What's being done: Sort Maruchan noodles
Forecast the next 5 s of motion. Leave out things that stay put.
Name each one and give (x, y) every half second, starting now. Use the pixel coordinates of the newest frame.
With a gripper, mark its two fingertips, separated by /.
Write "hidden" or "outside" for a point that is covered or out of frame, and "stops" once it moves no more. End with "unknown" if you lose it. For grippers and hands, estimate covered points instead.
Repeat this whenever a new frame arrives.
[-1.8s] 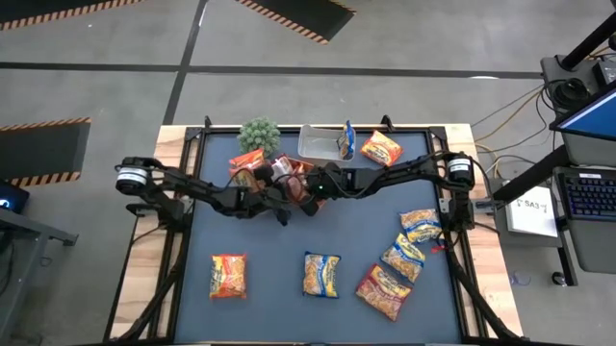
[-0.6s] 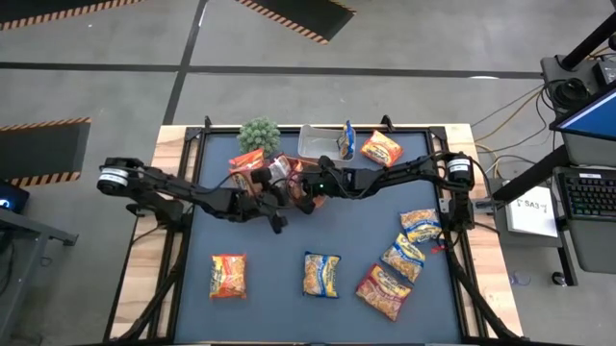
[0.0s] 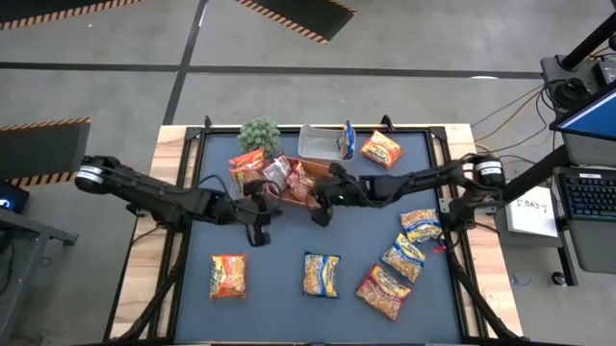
orange ramen packet: (228, 276) (228, 276) (228, 276) (228, 276) (228, 276) (228, 276) (229, 276) (251, 258) (253, 259) (272, 253) (273, 251)
robot's left gripper: (282, 212)/(282, 212) (267, 237)/(267, 237) (241, 269)/(241, 269) (233, 261)/(235, 270) (225, 253)/(227, 266) (235, 252)/(238, 261) (240, 256)/(241, 261) (256, 240)/(256, 240) (259, 243)/(259, 243) (277, 241)/(277, 241) (279, 240)/(279, 240)
robot's right gripper: (308, 193)/(308, 193) (331, 195)/(331, 195) (347, 196)/(347, 196) (346, 199)/(346, 199) (342, 206)/(342, 206) (341, 208)/(341, 208) (341, 209)/(341, 209) (341, 209)/(341, 209) (341, 208)/(341, 208) (335, 209)/(335, 209) (303, 235)/(303, 228)

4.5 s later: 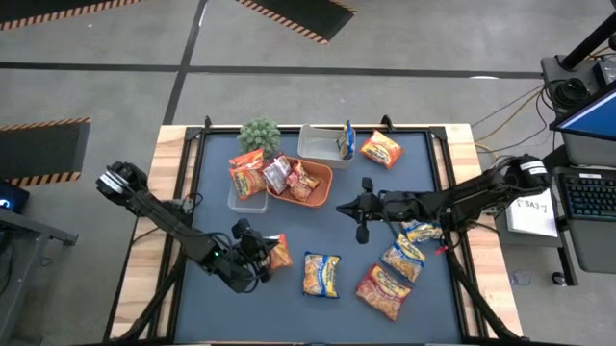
orange ramen packet: (272, 253) (273, 251) (274, 250) (274, 248) (274, 246) (275, 227) (282, 222) (291, 222) (291, 222) (291, 222) (267, 195)
robot's left gripper: (277, 241)/(277, 241) (279, 240)/(279, 240) (279, 239)/(279, 239) (279, 239)/(279, 239) (275, 233)/(278, 239) (259, 211)/(263, 221) (266, 212)/(272, 229) (276, 211)/(281, 226) (287, 217)/(292, 231) (288, 219)/(291, 226) (266, 196)/(268, 202)
robot's right gripper: (335, 209)/(335, 209) (303, 235)/(303, 228) (285, 253)/(284, 237) (275, 252)/(275, 242) (276, 250)/(276, 243) (278, 229)/(278, 222) (293, 226)/(292, 218) (294, 227)/(294, 219) (294, 227)/(294, 219) (295, 229)/(294, 216) (311, 224)/(310, 208)

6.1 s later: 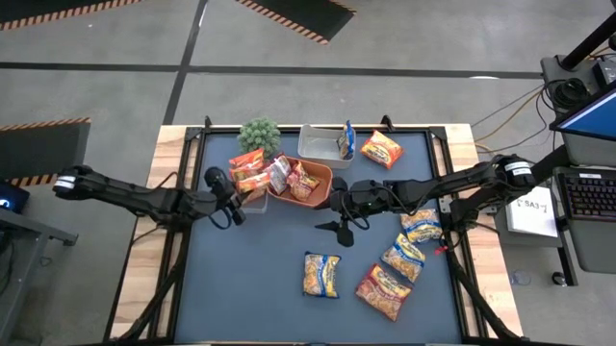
robot's left gripper: (249, 184)/(252, 189) (245, 179)/(251, 187) (241, 179)/(247, 190) (248, 202)/(251, 212) (239, 179)/(243, 186) (260, 188)/(264, 195) (279, 207)/(281, 216) (294, 250)/(294, 260) (300, 271)/(299, 280) stops
robot's right gripper: (315, 226)/(314, 210) (315, 226)/(314, 210) (316, 227)/(315, 212) (319, 229)/(318, 214) (319, 229)/(318, 214) (321, 234)/(322, 221) (348, 261)/(354, 249) (359, 286)/(368, 276) (331, 298)/(333, 288) (318, 274)/(319, 273) (309, 232)/(309, 231)

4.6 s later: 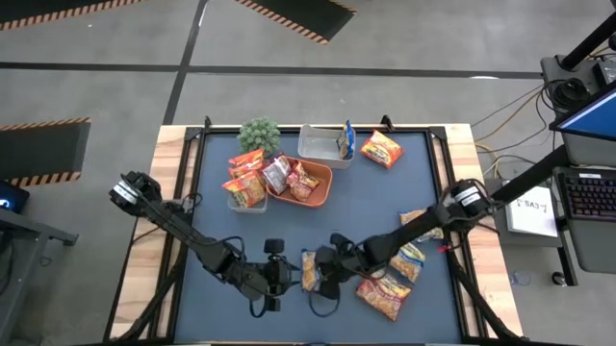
blue and yellow ramen packet: (319, 272) (318, 265) (317, 258) (316, 254) (314, 253) (313, 253) (311, 253) stops
robot's left gripper: (301, 271)/(301, 280) (302, 270)/(302, 279) (314, 267)/(314, 276) (317, 271)/(316, 280) (301, 265)/(301, 273) (296, 260)/(296, 268) stops
robot's right gripper: (316, 266)/(316, 266) (311, 230)/(311, 230) (326, 229)/(326, 229) (325, 230)/(325, 230) (329, 250)/(329, 250) (336, 254)/(336, 254) (337, 255)/(339, 251) (321, 254)/(330, 240) (317, 253)/(327, 238) (316, 252)/(325, 238) (309, 256)/(316, 243)

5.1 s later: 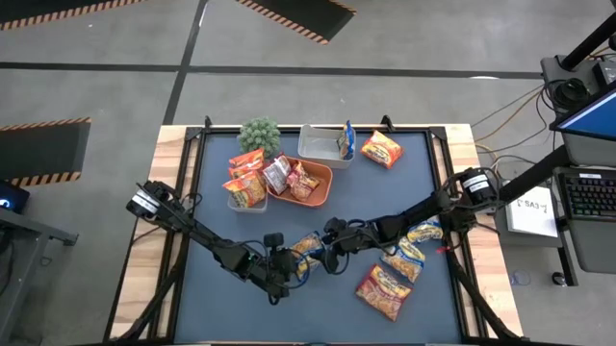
blue and yellow ramen packet: (307, 256) (307, 256) (307, 258) (307, 259) (302, 249) (290, 210) (288, 176) (298, 157) (327, 148) (338, 145) (336, 146)
robot's left gripper: (295, 259)/(296, 267) (295, 258)/(296, 266) (291, 257)/(293, 266) (291, 244)/(292, 253) (278, 213)/(282, 221) (270, 195)/(274, 202) (258, 187)/(262, 193) (246, 178)/(251, 185) stops
robot's right gripper: (310, 255)/(316, 243) (311, 252)/(315, 246) (314, 252)/(316, 247) (314, 253)/(316, 248) (312, 246)/(314, 240) (300, 209)/(304, 202) (293, 182)/(299, 175) (304, 151)/(310, 146) (338, 129)/(345, 127) (340, 132)/(347, 130) (337, 139)/(346, 136)

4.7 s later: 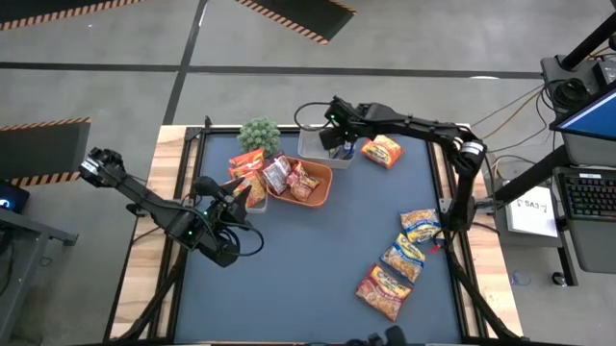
dark red ramen packet: (383, 292) (383, 292) (383, 292) (383, 292) (383, 292) (383, 292) (383, 292) (361, 287) (349, 273) (349, 273) (339, 264)
robot's right gripper: (339, 136)/(346, 134) (336, 139)/(347, 136) (332, 141)/(343, 136) (337, 203)/(345, 195) (374, 246)/(382, 239) (383, 280)/(387, 273) (387, 290)/(387, 290) (360, 279)/(360, 279) (352, 272)/(352, 272) (374, 282)/(375, 282) (360, 260)/(360, 260)

